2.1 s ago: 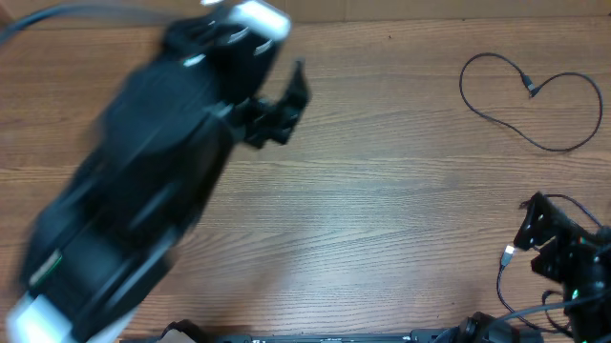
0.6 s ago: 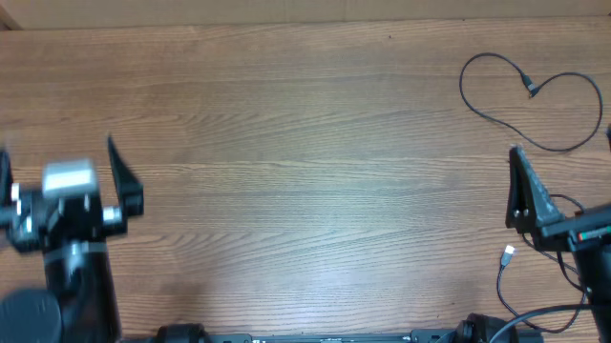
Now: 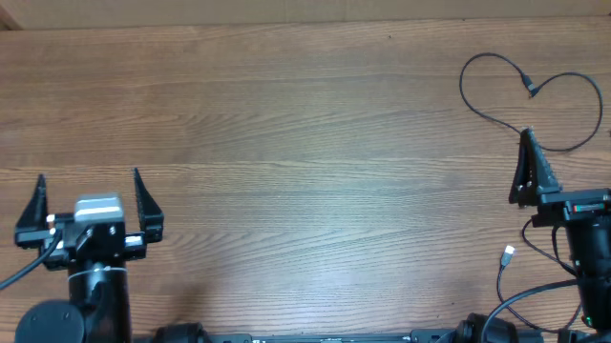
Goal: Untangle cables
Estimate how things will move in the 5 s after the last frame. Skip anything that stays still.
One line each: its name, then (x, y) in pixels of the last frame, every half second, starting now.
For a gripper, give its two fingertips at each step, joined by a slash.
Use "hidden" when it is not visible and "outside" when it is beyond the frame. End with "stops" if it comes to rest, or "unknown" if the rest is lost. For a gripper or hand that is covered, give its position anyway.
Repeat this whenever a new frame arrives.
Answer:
robot's left gripper: (48, 175)/(135, 170) (95, 189)/(169, 194) (123, 226)/(193, 230) (136, 225)/(204, 234) (153, 246)/(213, 257) (158, 256)/(216, 267) stops
robot's right gripper: (528, 132)/outside (483, 174)/(550, 169) (479, 176)/(548, 173) (457, 181)/(514, 181) (455, 185)/(512, 186) (454, 191)/(510, 191) (469, 189)/(530, 190) (501, 167)/(569, 171) (483, 174)/(533, 176) (465, 183)/(510, 192) (462, 186)/(507, 195)

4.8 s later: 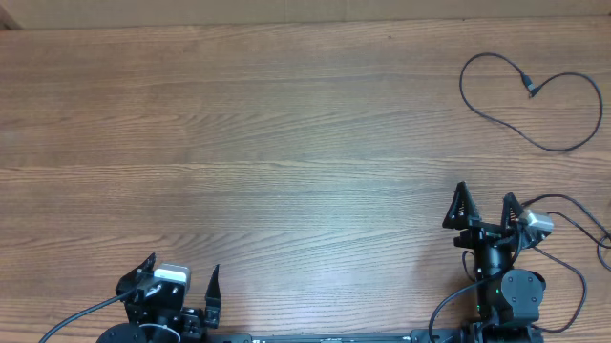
robot's left gripper: (158, 256)/(216, 267) (158, 256)/(216, 267) (158, 256)/(216, 267) (158, 256)/(216, 267) (158, 253)/(216, 265) (126, 191)/(203, 201) (168, 183)/(229, 196) (191, 193)/(241, 211) (189, 195)/(240, 210) (163, 202)/(215, 200) (162, 202)/(214, 200)

